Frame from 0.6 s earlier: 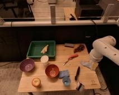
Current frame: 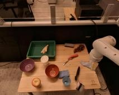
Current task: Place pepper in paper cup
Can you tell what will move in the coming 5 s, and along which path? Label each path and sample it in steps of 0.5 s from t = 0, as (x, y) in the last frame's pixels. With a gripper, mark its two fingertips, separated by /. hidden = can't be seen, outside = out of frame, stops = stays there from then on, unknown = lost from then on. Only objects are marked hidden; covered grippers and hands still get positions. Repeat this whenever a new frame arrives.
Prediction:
robot gripper: (93, 70)/(90, 61) (91, 70)/(88, 60) (89, 69)/(87, 60) (87, 68)/(85, 59) (86, 67)/(83, 58) (84, 67)/(82, 57) (82, 66)/(80, 56) (81, 65)/(78, 55) (79, 65)/(77, 55) (77, 64)/(75, 54) (76, 65)/(74, 54)

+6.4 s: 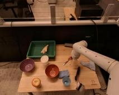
red chili pepper: (73, 56) (73, 56) (73, 56) (73, 56) (73, 56) (73, 56) (72, 56) (70, 56) (67, 56) (64, 56) (61, 56)
robot gripper: (75, 67)/(73, 55) (75, 67)/(73, 54) (77, 66)/(73, 52) (77, 65)/(73, 52) (76, 62)/(73, 53) (75, 60)/(73, 54) (74, 58)/(73, 54) (72, 58)/(70, 54) (69, 57)/(67, 54) (66, 57)/(64, 54) (63, 57)/(61, 54)

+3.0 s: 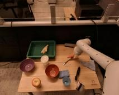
red chili pepper: (72, 56) (70, 56) (67, 56) (64, 56) (61, 56) (58, 55) (56, 55) (53, 55) (50, 55) (47, 55) (44, 55)
robot gripper: (74, 58)/(73, 54) (72, 58)/(70, 54) (69, 57)/(67, 54) (66, 57)/(64, 54) (63, 57)/(61, 54) (61, 57)/(58, 54) (58, 56)/(55, 53) (55, 56)/(52, 53) (53, 56)/(49, 53) (50, 56)/(46, 53) (47, 55)/(44, 53)

